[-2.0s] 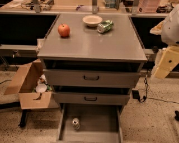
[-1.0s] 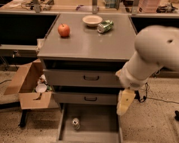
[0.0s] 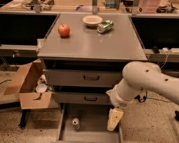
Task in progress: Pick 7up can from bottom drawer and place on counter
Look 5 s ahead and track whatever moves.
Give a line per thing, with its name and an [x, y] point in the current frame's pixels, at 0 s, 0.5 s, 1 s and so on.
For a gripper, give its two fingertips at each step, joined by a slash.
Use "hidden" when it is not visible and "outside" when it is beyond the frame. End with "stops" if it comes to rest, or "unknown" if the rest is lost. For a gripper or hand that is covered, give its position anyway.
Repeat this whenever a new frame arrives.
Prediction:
robot gripper: [107, 92]/[110, 130] [98, 101]/[102, 134] [90, 107]/[93, 137] [90, 110]/[93, 140] [89, 111]/[92, 140] [89, 112]/[90, 138] [87, 115]/[88, 139] [85, 115]/[84, 138] [83, 114]/[80, 137] [81, 113]/[77, 134] [78, 115]/[75, 130]

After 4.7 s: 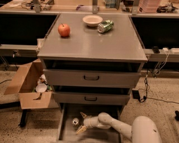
silver and green 7up can: [76, 124] [76, 123] [79, 123] [83, 124] [87, 125] [86, 126] [85, 122] [86, 119] [87, 116] [92, 111] [98, 107]
robot gripper: [81, 113]/[76, 134] [77, 116]/[74, 128] [78, 118]/[76, 127] [82, 118]/[80, 129] [85, 119]/[85, 130] [85, 119]/[84, 131] [84, 115]/[83, 127] [85, 112]/[84, 124] [86, 109]/[85, 121] [91, 104]/[91, 117] [97, 99]/[98, 114]

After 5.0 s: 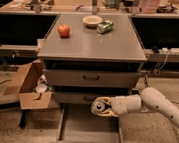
silver and green 7up can: [98, 107] [98, 103] [99, 96] [101, 87] [103, 78] [108, 68] [107, 66] [109, 55] [111, 43] [111, 35] [109, 36]
robot gripper: [97, 99]/[98, 114] [96, 94]/[97, 110] [98, 86]/[98, 102] [100, 77]/[100, 93] [102, 68]/[102, 84] [110, 57]/[106, 73] [109, 56]/[106, 71] [111, 44]/[107, 58] [113, 32]/[108, 45] [113, 25]/[108, 36] [111, 26]/[106, 36]

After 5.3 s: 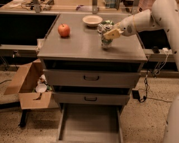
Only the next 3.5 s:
robot gripper: [110, 27]/[104, 35] [110, 27]/[103, 35] [110, 27]/[103, 35] [109, 28]/[102, 36] [109, 28]/[102, 37] [108, 28]/[101, 38] [109, 28]/[102, 39] [111, 27]/[103, 39]

